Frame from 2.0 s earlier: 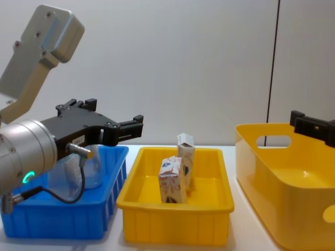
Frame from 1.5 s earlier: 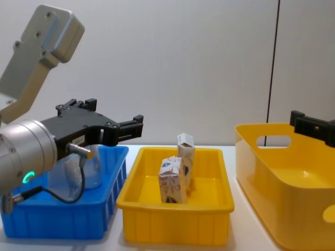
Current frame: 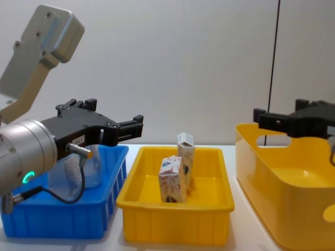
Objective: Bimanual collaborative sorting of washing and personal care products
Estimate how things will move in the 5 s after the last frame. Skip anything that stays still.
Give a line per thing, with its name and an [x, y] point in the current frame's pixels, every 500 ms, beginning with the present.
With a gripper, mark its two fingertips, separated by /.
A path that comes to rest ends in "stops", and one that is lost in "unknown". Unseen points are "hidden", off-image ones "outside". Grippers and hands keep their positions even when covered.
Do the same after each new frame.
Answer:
white carton with red pattern: [173, 184] [173, 184] [173, 184] [173, 184] [173, 184] [173, 184] [173, 185] [172, 186] [175, 185] [182, 183] [188, 169]
right gripper: [257, 116]/[299, 106] [223, 128]/[265, 120] [193, 139]/[234, 135] [173, 148]/[211, 145] [161, 155]/[199, 151] [149, 158]/[187, 154] [142, 163]/[178, 158] [143, 174]/[174, 167] [150, 177]/[170, 170] [163, 172]/[173, 167] [176, 150]/[185, 147]

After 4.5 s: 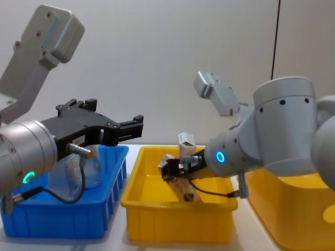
white carton with red pattern: [182, 183] [188, 169] [204, 126] [232, 85] [277, 77] [329, 100] [307, 169] [326, 210] stops
left gripper: [93, 106]/[139, 125] [93, 106]/[139, 125] [93, 106]/[139, 125] [93, 106]/[139, 125] [93, 106]/[139, 125] [93, 106]/[139, 125] [93, 106]/[139, 125] [93, 106]/[139, 125] [93, 106]/[139, 125] [84, 106]/[131, 125] [70, 109]/[117, 126]
right gripper: [163, 172]/[173, 167] [176, 150]/[185, 147] [194, 110]/[203, 108] [220, 68]/[230, 67] [262, 58]/[272, 57] [315, 78]/[325, 76] [320, 104]/[334, 99] [306, 90]/[334, 86] [299, 68]/[334, 63] [297, 62]/[334, 55] [296, 58]/[334, 50]

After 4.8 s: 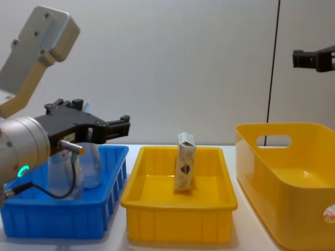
light blue and white tube: [65, 163] [65, 163] [65, 163] [64, 163] [63, 163] [59, 161] [54, 162] stops
left gripper: [79, 107]/[126, 125] [55, 112]/[103, 127] [32, 118]/[80, 129] [38, 129]/[75, 137] [51, 143]/[73, 146] [57, 145]/[70, 146] [59, 124]/[66, 127] [62, 110]/[67, 113] [65, 114]/[70, 117] [60, 108]/[71, 110] [44, 106]/[72, 111]

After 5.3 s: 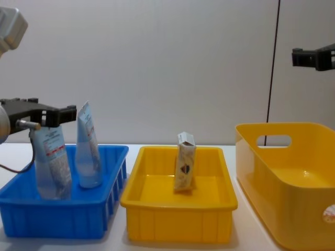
light blue and white tube: [52, 163] [52, 163] [53, 163] [55, 163] [55, 159] [54, 152] [60, 121] [79, 88] [113, 68] [146, 55] [161, 53]
left gripper: [34, 106]/[73, 113] [24, 127]/[69, 135] [35, 135]/[66, 140] [46, 142]/[63, 145] [51, 140]/[62, 142] [51, 131]/[62, 133] [57, 98]/[68, 100] [74, 66]/[85, 68] [106, 45]/[118, 47] [138, 31]/[150, 32] [154, 27]/[165, 28]
right gripper: [295, 58]/[334, 49] [295, 58]/[334, 49] [295, 58]/[334, 49] [295, 58]/[334, 49] [295, 58]/[334, 49] [295, 58]/[334, 49] [295, 58]/[334, 49] [295, 58]/[334, 49] [291, 58]/[334, 47] [281, 58]/[329, 44] [255, 61]/[299, 41]

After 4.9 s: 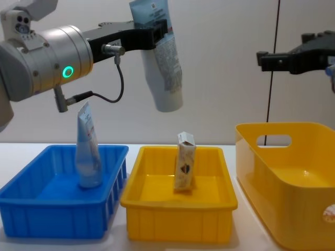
light blue and white tube: [159, 53] [166, 52] [169, 52] [169, 52] [169, 52] [169, 52] [170, 53] [179, 55] [203, 54] [251, 55] [301, 83]
left gripper: [152, 28]/[164, 28] [160, 26]/[172, 27] [163, 26]/[174, 26] [163, 26]/[175, 26] [164, 26]/[175, 26] [164, 26]/[175, 26] [162, 25]/[178, 26] [153, 24]/[187, 27] [148, 23]/[191, 27] stops
right gripper: [260, 60]/[305, 41] [233, 66]/[273, 43] [216, 77]/[250, 52] [199, 80]/[231, 55] [183, 83]/[212, 58] [168, 86]/[194, 64] [161, 84]/[179, 69] [172, 78]/[185, 69] [198, 72]/[209, 66] [241, 72]/[253, 66] [285, 81]/[308, 74]

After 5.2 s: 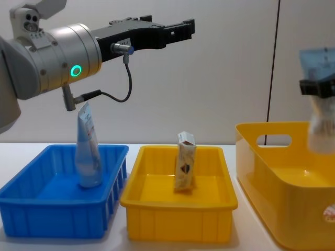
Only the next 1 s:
light blue and white tube: [322, 100] [304, 179] [300, 180]
right gripper: [303, 87]/[332, 78] [325, 95]/[334, 89] [331, 98]/[334, 92]

